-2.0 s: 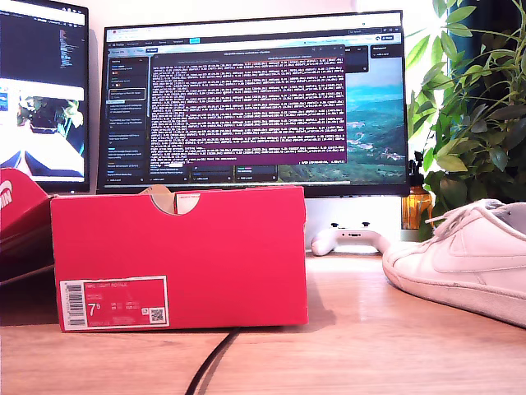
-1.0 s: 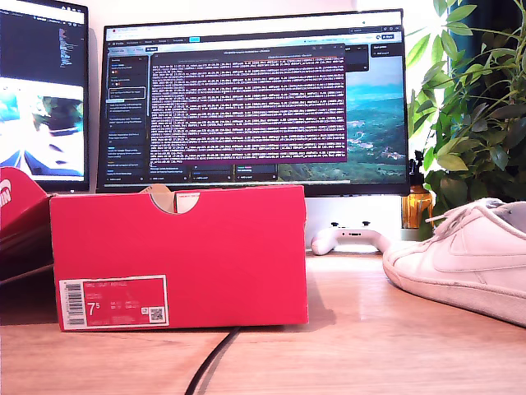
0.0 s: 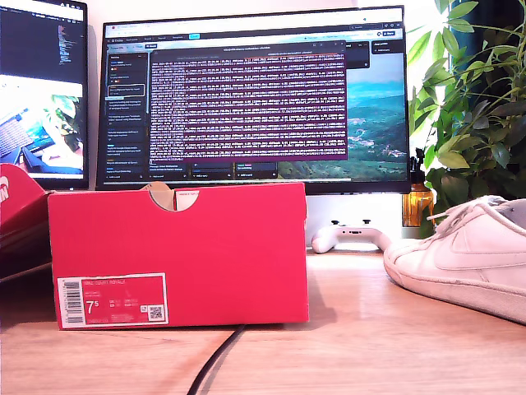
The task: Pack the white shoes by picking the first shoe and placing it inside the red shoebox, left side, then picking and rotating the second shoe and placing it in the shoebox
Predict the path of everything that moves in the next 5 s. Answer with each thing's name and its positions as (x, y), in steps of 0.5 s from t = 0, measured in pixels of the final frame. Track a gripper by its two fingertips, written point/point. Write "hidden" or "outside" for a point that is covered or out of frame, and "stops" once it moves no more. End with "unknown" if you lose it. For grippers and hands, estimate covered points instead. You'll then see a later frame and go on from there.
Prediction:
white sneaker: (475, 259) (475, 259) (475, 259) (475, 259) (475, 259) (476, 258) (479, 254) (416, 233) (309, 199) (202, 166) (192, 189)
right gripper: outside outside outside outside outside (500, 212)/(492, 214) (499, 243)/(491, 237) (424, 227)/(421, 222) (300, 179)/(306, 180) (176, 132)/(192, 138) (173, 158)/(189, 164)

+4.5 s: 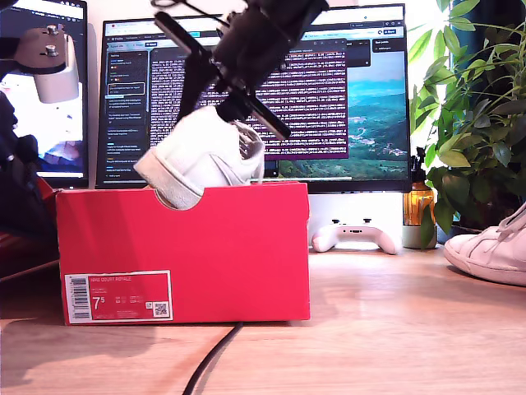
white sneaker: (202, 166) (192, 189) (183, 212) (172, 232) (160, 243) stops
left gripper: (66, 242)/(75, 229) (65, 243)/(74, 229) (65, 243)/(74, 229) (64, 245)/(73, 231) (60, 253)/(68, 238) stops
right gripper: (176, 132)/(192, 138) (173, 158)/(189, 164) (169, 185)/(187, 191) (162, 195)/(182, 202) (144, 151)/(172, 164) (230, 132)/(261, 144) (313, 154)/(345, 158) outside outside outside outside

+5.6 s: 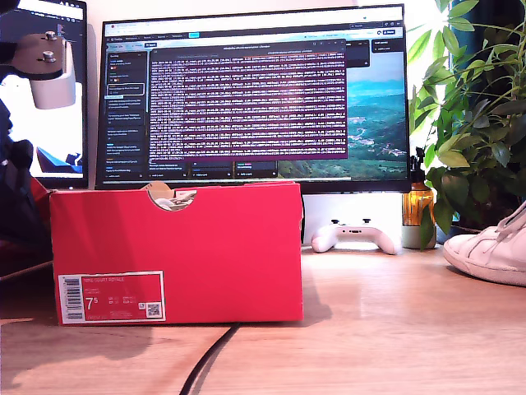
white sneaker: (160, 243) (160, 243) (160, 243) (160, 243) (160, 243) (160, 243) (164, 243) (168, 243) (171, 243) stops
white sneaker: (500, 251) (467, 225) (410, 145) (337, 35) (264, 75) (218, 109) (230, 147) (241, 169) (255, 198) hidden hidden
red shoebox: (161, 252) (161, 252) (161, 252) (161, 252) (161, 252) (161, 252) (165, 251) (169, 251) (171, 252) stops
left gripper: (60, 254)/(68, 239) (60, 254)/(68, 239) (60, 254)/(68, 239) (60, 254)/(68, 239) (60, 254)/(68, 239) (60, 254)/(68, 239) (64, 253)/(73, 239) (68, 254)/(76, 240) (71, 255)/(78, 240) (72, 255)/(80, 240) (67, 257)/(74, 243)
right gripper: outside outside outside (383, 35)/(390, 39) (304, 61)/(310, 64) (251, 85)/(257, 89) (262, 146)/(268, 149) (261, 155)/(267, 158) (259, 168)/(265, 170) (251, 166)/(256, 164) (275, 156)/(279, 155)

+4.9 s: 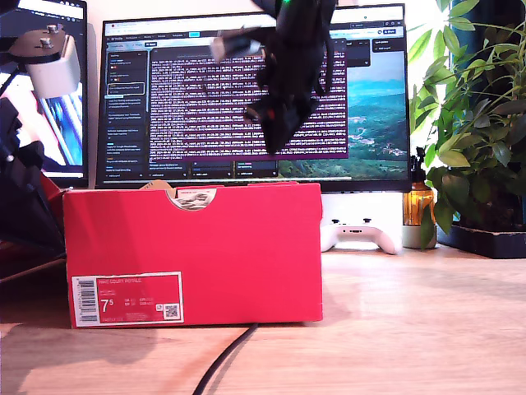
left gripper: (71, 256)/(79, 241) (47, 261)/(53, 249) (10, 222)/(12, 217) outside outside outside outside outside outside outside outside
right gripper: (270, 154)/(275, 152) (291, 166)/(295, 166) (319, 175)/(323, 175) (397, 181)/(401, 181) (475, 187)/(479, 186) outside outside outside outside outside outside

